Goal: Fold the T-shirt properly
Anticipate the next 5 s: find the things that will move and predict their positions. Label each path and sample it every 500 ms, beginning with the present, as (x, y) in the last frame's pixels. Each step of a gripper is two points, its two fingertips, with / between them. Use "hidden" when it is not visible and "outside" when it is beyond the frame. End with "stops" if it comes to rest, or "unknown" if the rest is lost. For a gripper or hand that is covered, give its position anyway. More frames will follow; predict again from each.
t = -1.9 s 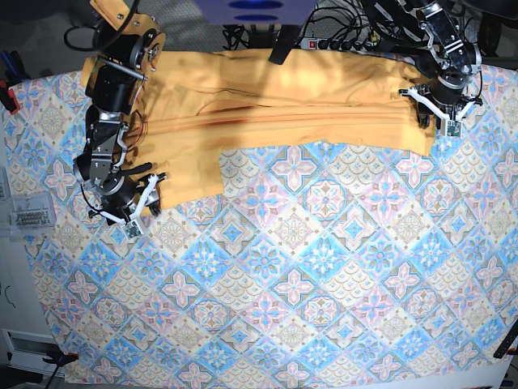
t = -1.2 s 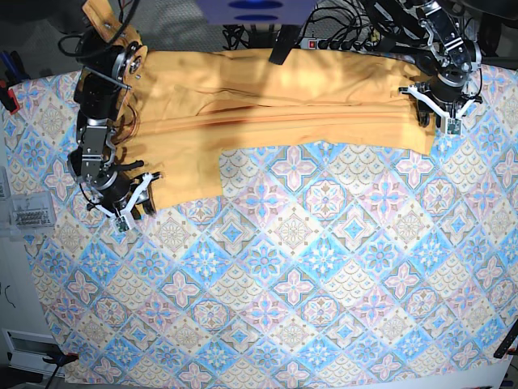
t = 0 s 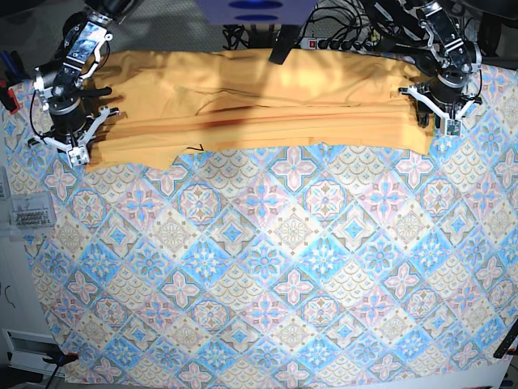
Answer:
robot's left gripper: (425, 116)/(412, 115) (425, 116)/(412, 115) (425, 116)/(411, 115) (425, 116)/(411, 115) (425, 120)/(411, 118) (430, 120)/(417, 121) (449, 106)/(436, 107) (459, 105)/(437, 107) (462, 102)/(440, 103) (441, 118)/(418, 116) (438, 117)/(415, 114)
robot's right gripper: (80, 154)/(79, 154) (63, 110)/(63, 110) (84, 140)/(83, 140) (124, 140)/(124, 140) (129, 94)/(128, 94) (139, 110)/(138, 110) (142, 117)/(142, 117) (143, 117)/(142, 117) (144, 117)/(144, 117) (146, 123)/(146, 123) (146, 123)/(145, 123)

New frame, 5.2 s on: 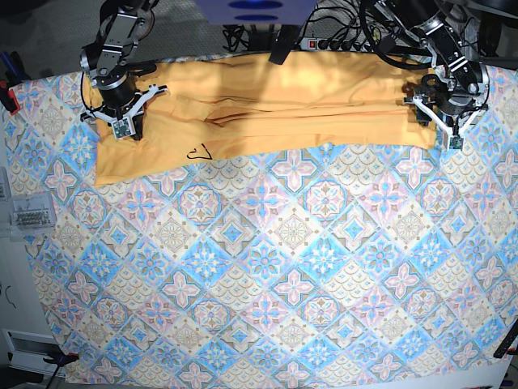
robot's left gripper: (435, 115)/(412, 113) (430, 113)/(409, 112) (423, 110)/(401, 108) (414, 112)/(392, 109) (411, 115)/(389, 112) (425, 111)/(403, 109) (442, 115)/(419, 110) (441, 112)/(416, 107) (440, 98)/(416, 93) (437, 99)/(414, 96) (434, 95)/(413, 93)
robot's right gripper: (146, 123)/(146, 123) (146, 123)/(146, 124) (146, 124)/(146, 124) (146, 124)/(145, 124) (146, 127)/(145, 127) (149, 132)/(149, 132) (151, 133)/(151, 133) (152, 138)/(152, 138) stops

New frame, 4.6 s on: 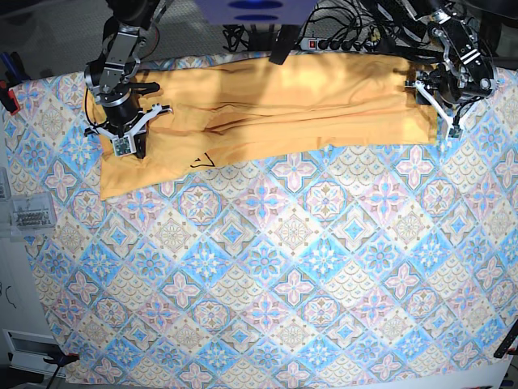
yellow T-shirt: (259, 113) (258, 113) (257, 113) (256, 113) (255, 114) (249, 114) (231, 122) (231, 125) (254, 133) (269, 142) (257, 141)
robot's left gripper: (434, 95)/(411, 92) (434, 95)/(412, 93) (419, 98)/(398, 95) (404, 103)/(385, 99) (393, 103)/(390, 102) (385, 116)/(382, 115) (333, 140)/(330, 139) (325, 161)/(322, 159) (386, 172)/(383, 171) (426, 168)/(423, 168) (371, 164)/(368, 163)
robot's right gripper: (152, 139)/(152, 139) (152, 139)/(152, 139) (152, 139)/(152, 139) (152, 139)/(152, 139) (152, 139)/(152, 139) (152, 139)/(152, 139) (154, 139)/(153, 139) (154, 139)/(153, 139) (163, 156)/(162, 156) (160, 160)/(160, 160) (158, 158)/(158, 158)

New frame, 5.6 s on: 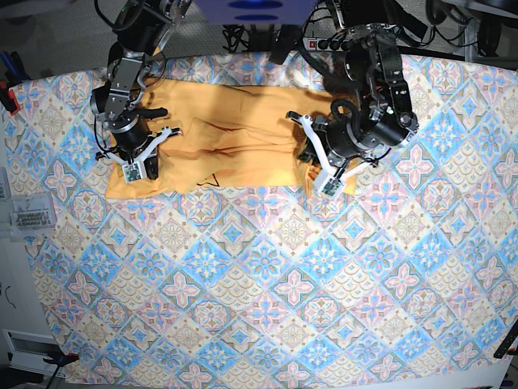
yellow T-shirt: (231, 137) (227, 137) (223, 136) (223, 136) (224, 136) (223, 136) (219, 134) stops
robot's left gripper: (298, 150)/(295, 149) (263, 143)/(261, 142) (270, 147)/(257, 139) (287, 155)/(275, 146) (321, 154)/(308, 146) (314, 143)/(302, 136) (313, 144)/(301, 137) stops
robot's right gripper: (158, 158)/(158, 158) (158, 157)/(158, 157) (158, 156)/(158, 157) (158, 156)/(158, 156) (158, 157)/(158, 157) (151, 154)/(151, 154) (115, 139)/(115, 139) (70, 138)/(58, 137) (54, 118)/(41, 117) (74, 125)/(61, 126) (79, 139)/(66, 138)

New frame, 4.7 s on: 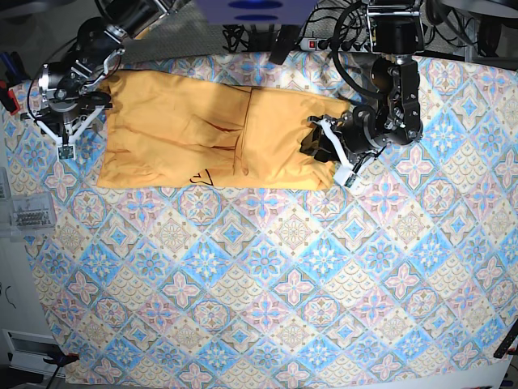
robot's right gripper: (74, 124)/(61, 125) (70, 138)/(58, 135) (54, 132)/(42, 129) (59, 121)/(47, 119) (65, 138)/(53, 136) (60, 147)/(48, 142) (93, 157)/(84, 150) (129, 172)/(123, 162) (112, 149)/(103, 142) (103, 132)/(92, 127) (116, 133)/(104, 131)

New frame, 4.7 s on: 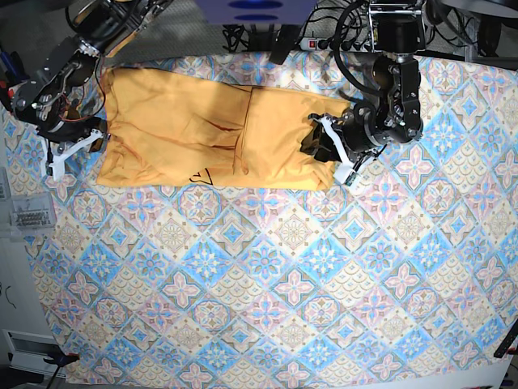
robot's right gripper: (103, 137)/(91, 133) (123, 134)/(111, 133) (135, 130)/(112, 128) (141, 129)/(124, 128) (134, 119)/(128, 119) (120, 144)/(119, 144) (131, 133)/(127, 133) (128, 133)/(107, 130) (122, 139)/(103, 134) (135, 130)/(114, 129) (143, 129)/(127, 130)

